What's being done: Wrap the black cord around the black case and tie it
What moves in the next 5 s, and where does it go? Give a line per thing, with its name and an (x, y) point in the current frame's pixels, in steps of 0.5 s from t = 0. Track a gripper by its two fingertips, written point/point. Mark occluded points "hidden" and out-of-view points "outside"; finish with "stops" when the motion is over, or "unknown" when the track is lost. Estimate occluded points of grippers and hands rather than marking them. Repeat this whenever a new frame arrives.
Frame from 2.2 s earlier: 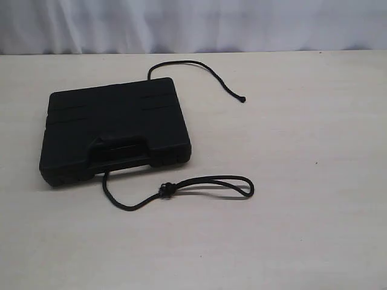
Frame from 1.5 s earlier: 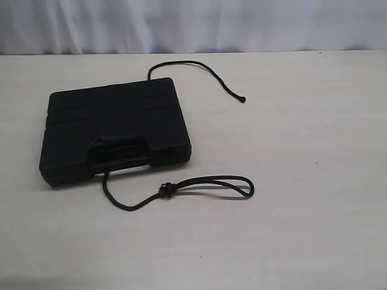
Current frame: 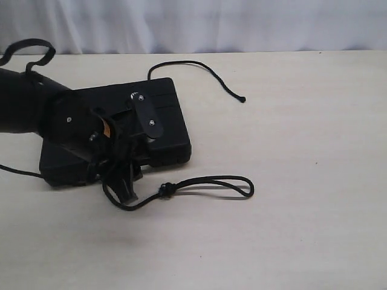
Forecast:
black plastic case: (115, 130) (115, 130) (112, 132) (113, 133) (122, 131) (130, 129) stops
black cord with loop: (175, 154) (175, 154) (176, 154) (178, 156) (181, 161) (182, 165) (181, 168) stops
robot's left gripper: (131, 158)/(140, 181) (110, 161)/(115, 174) (116, 165)/(120, 175) (119, 150)/(124, 158) (140, 137)/(145, 148) (141, 136)/(147, 148) (138, 126)/(144, 138) (138, 126)/(143, 139) (119, 91)/(134, 128) (65, 114)/(76, 159) (65, 105)/(76, 174)
robot's right gripper: outside outside outside outside outside (296, 100)/(327, 95) (220, 142)/(225, 84) (190, 129)/(189, 89) stops

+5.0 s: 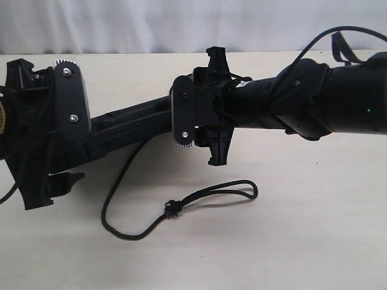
black plastic case: (130, 128) (131, 127) (133, 126) (136, 123) (139, 120) (140, 118) (140, 118) (134, 122) (123, 126) (114, 126) (138, 131)
black cord with loop: (180, 169) (180, 169) (180, 169) (180, 173) (180, 179) (180, 181) (180, 181) (177, 184) (174, 188) (175, 193) (194, 191)
robot's left gripper: (65, 105)/(76, 174) (80, 118)/(85, 179) (71, 125)/(81, 167) (73, 110)/(88, 150) (77, 119)/(93, 152) (77, 120)/(93, 152) (77, 119)/(93, 152) (77, 119)/(93, 152) (59, 115)/(74, 153) (66, 95)/(84, 134) (94, 112)/(107, 152)
robot's right gripper: (188, 129)/(188, 90) (187, 129)/(189, 90) (188, 126)/(190, 87) (186, 118)/(200, 77) (247, 27)/(297, 9) (227, 112)/(262, 115) (246, 196)/(277, 202) (205, 201)/(232, 217) (195, 193)/(197, 195) (212, 199)/(215, 200) (212, 179)/(215, 179)

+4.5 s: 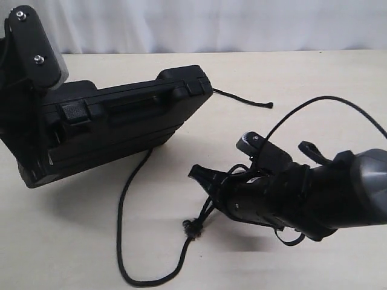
black plastic case: (114, 126) (140, 131) (152, 132) (155, 132) (155, 133) (155, 133) (155, 135) (152, 138) (148, 140) (145, 140) (144, 140)
black cord with loop: (175, 193) (195, 191) (209, 188) (214, 184) (204, 182) (191, 180) (182, 167) (178, 164) stops
robot's left gripper: (69, 95)/(86, 134) (94, 113)/(108, 153) (98, 116)/(112, 154) (98, 119)/(109, 158) (98, 120)/(109, 159) (98, 120)/(108, 159) (98, 120)/(108, 159) (97, 120)/(106, 159) (95, 122)/(104, 174) (86, 95)/(104, 151) (128, 46)/(164, 58)
robot's right gripper: (215, 198)/(218, 200) (211, 179)/(214, 179) (228, 201)/(231, 199) (231, 194)/(233, 192) (203, 189)/(205, 186) (179, 172)/(182, 170) (166, 145)/(170, 143) (166, 145)/(170, 144) (166, 138)/(169, 137) (166, 136)/(169, 135) (165, 141)/(169, 141)

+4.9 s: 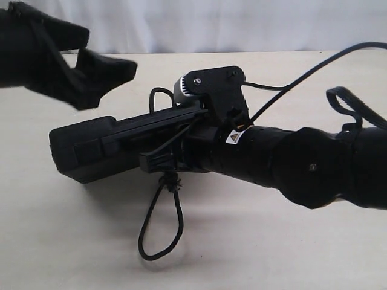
black plastic case: (144, 140) (144, 141) (144, 143) (159, 151) (176, 173) (181, 185) stops
black cord with loop: (177, 164) (176, 164) (175, 165) (180, 161) (188, 147) (192, 137) (192, 134) (191, 131) (192, 132) (196, 126) (199, 121)
robot's left gripper: (89, 37)/(132, 70) (146, 107)/(175, 107) (161, 109)/(162, 109) (167, 104)/(168, 104) (168, 100)/(169, 100) (177, 92)/(178, 92) (178, 81)/(179, 81) (175, 78)/(176, 78) (172, 78)/(175, 77) (110, 97)/(125, 117) (132, 140)/(157, 165)
robot's right gripper: (166, 138)/(169, 137) (165, 144)/(168, 143) (164, 144)/(169, 143) (150, 174)/(189, 162) (217, 129)/(253, 127) (221, 125)/(255, 115) (191, 164)/(215, 147) (168, 154)/(195, 144) (177, 151)/(184, 150) (167, 118)/(174, 118) (189, 112)/(196, 112)

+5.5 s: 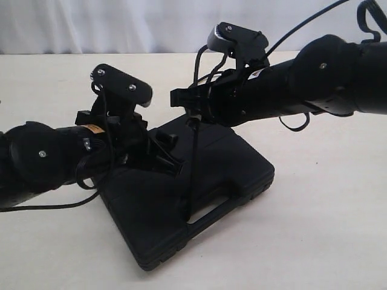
black cord with loop: (202, 121) (202, 121) (202, 121) (203, 123) (204, 127) (205, 132) (213, 124) (217, 110) (213, 113) (212, 114) (208, 125)
robot's left gripper: (149, 127)/(179, 142) (171, 134)/(198, 148) (192, 126)/(219, 140) (195, 132)/(216, 143) (204, 138)/(205, 139) (202, 145)/(203, 146) (215, 146)/(217, 147) (210, 118)/(211, 119) (205, 122)/(207, 123) (205, 123)/(206, 124) (192, 126)/(193, 127)
robot's right gripper: (190, 111)/(196, 112) (190, 111)/(196, 112) (189, 112)/(196, 112) (190, 111)/(197, 112) (190, 114)/(199, 115) (219, 87)/(253, 95) (267, 84)/(299, 96) (281, 62)/(307, 74) (264, 76)/(286, 74) (266, 93)/(276, 89) (283, 134)/(285, 133)

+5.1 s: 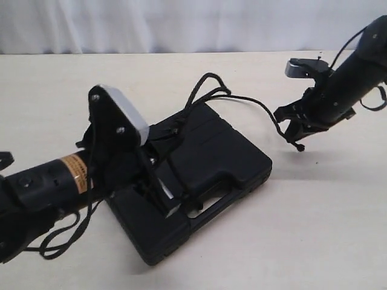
black cord with loop: (207, 127) (207, 135) (220, 143) (223, 146) (223, 146) (225, 148) (230, 161) (230, 175) (225, 165) (223, 162) (221, 161)
robot's left gripper: (178, 140)/(180, 141) (178, 157)/(179, 159) (184, 166)/(184, 168) (187, 172)/(187, 174) (187, 172)/(187, 174) (187, 172)/(187, 174) (191, 199)/(191, 202) (189, 199)/(188, 202) (186, 173)/(186, 175) (179, 164)/(179, 165) (187, 172)/(187, 174)
robot's right gripper: (288, 141)/(290, 141) (261, 123)/(263, 124) (307, 110)/(325, 111) (277, 129)/(294, 129) (271, 137)/(286, 137) (276, 135)/(278, 136) (274, 119)/(276, 120) (253, 121)/(255, 122) (244, 128)/(246, 129) (247, 127)/(249, 128) (245, 141)/(251, 142)

